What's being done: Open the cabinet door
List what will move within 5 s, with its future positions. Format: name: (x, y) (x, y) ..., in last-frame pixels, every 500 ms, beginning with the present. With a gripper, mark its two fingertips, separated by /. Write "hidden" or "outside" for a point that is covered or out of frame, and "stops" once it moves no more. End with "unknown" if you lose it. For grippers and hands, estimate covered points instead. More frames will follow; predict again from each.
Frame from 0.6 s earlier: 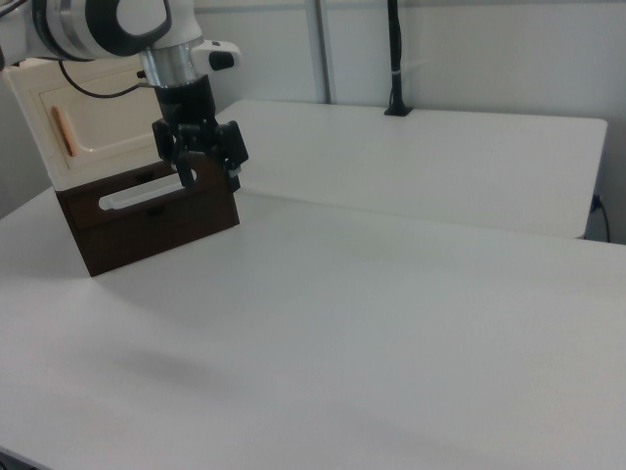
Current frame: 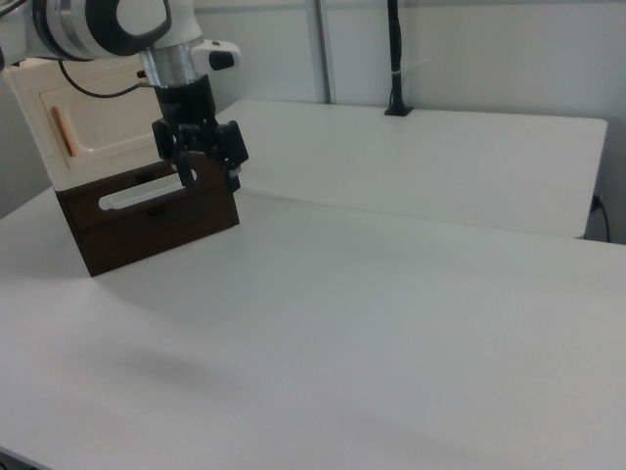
cream cabinet door with orange handle: (121, 113) (121, 113) (121, 113) (121, 113) (121, 113) (121, 113) (121, 113) (125, 114) (130, 117) (136, 120) (137, 121)
gripper: (234, 190)/(192, 185) (223, 183)/(177, 179) (165, 147)/(116, 148) (94, 119)/(45, 125) (86, 116)/(46, 124) (77, 120)/(55, 124) (69, 120)/(49, 124) (62, 121)/(56, 123) (71, 129)/(62, 131) (129, 123)/(83, 129) (112, 93)/(59, 100)

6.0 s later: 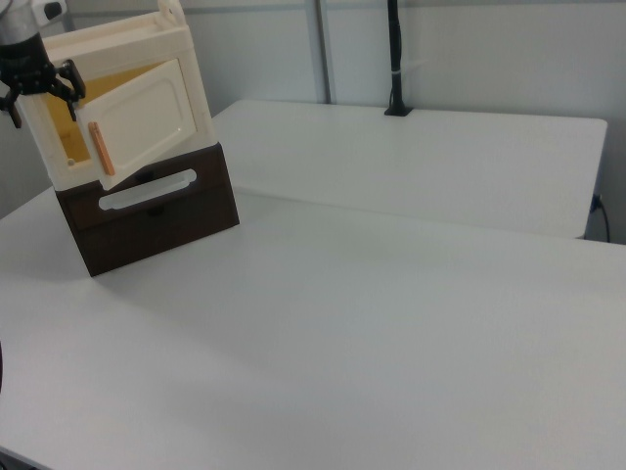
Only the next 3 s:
cream cabinet door with orange handle: (138, 121) (171, 120) (203, 118) (221, 115) stops
gripper: (74, 120)/(21, 126) (120, 122)/(69, 126) (190, 111)/(142, 114) (231, 107)/(185, 110) (245, 139)/(199, 143) (231, 172)/(186, 170) (224, 172)/(181, 168)

